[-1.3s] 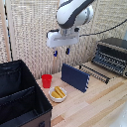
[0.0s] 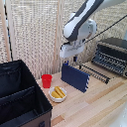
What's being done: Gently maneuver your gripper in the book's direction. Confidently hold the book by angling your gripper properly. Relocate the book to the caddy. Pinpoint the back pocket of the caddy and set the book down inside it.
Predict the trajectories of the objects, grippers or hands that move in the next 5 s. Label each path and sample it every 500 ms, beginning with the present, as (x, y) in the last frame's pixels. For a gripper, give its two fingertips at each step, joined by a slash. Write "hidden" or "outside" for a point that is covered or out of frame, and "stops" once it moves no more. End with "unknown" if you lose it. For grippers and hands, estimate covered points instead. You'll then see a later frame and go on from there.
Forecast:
dark blue book: (75, 78) (75, 78) (75, 78) (75, 78) (74, 78) (73, 78) (72, 71) (69, 63) (70, 53) (72, 43) (73, 36)
gripper: (76, 61)/(68, 64) (78, 66)/(70, 68) (78, 70)/(70, 73) (77, 72)/(70, 75) (74, 73)/(70, 74) (72, 74)/(69, 74) (71, 67)/(67, 68) (68, 60)/(65, 61) (69, 50)/(65, 50) (73, 39)/(68, 39) (75, 32)/(71, 32)

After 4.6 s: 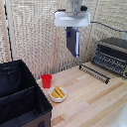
dark blue book: (73, 40) (74, 35) (67, 33) (61, 31) (52, 31) (42, 33) (32, 36) (24, 41) (17, 47) (9, 54) (5, 58)
gripper: (73, 38)/(69, 37) (76, 32)/(71, 31) (73, 30)/(69, 29) (65, 28)/(62, 27) (57, 27)/(54, 26) (47, 28)/(45, 26) (38, 31)/(37, 30) (31, 35)/(29, 33) (24, 40)/(22, 38) (16, 47)/(13, 45) (9, 56)/(7, 53)

